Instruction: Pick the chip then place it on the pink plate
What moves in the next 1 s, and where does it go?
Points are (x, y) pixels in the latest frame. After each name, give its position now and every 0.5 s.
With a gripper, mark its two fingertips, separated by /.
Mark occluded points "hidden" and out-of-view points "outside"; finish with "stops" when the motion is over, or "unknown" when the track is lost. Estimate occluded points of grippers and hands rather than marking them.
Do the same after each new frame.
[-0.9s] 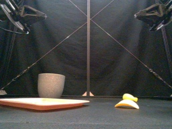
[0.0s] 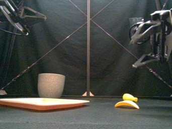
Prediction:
left gripper: (46, 18)/(45, 19) (44, 23)/(44, 24) (43, 25)/(43, 27)
right gripper: (131, 43)/(133, 66) (126, 83)/(133, 97) (120, 95)/(129, 103)

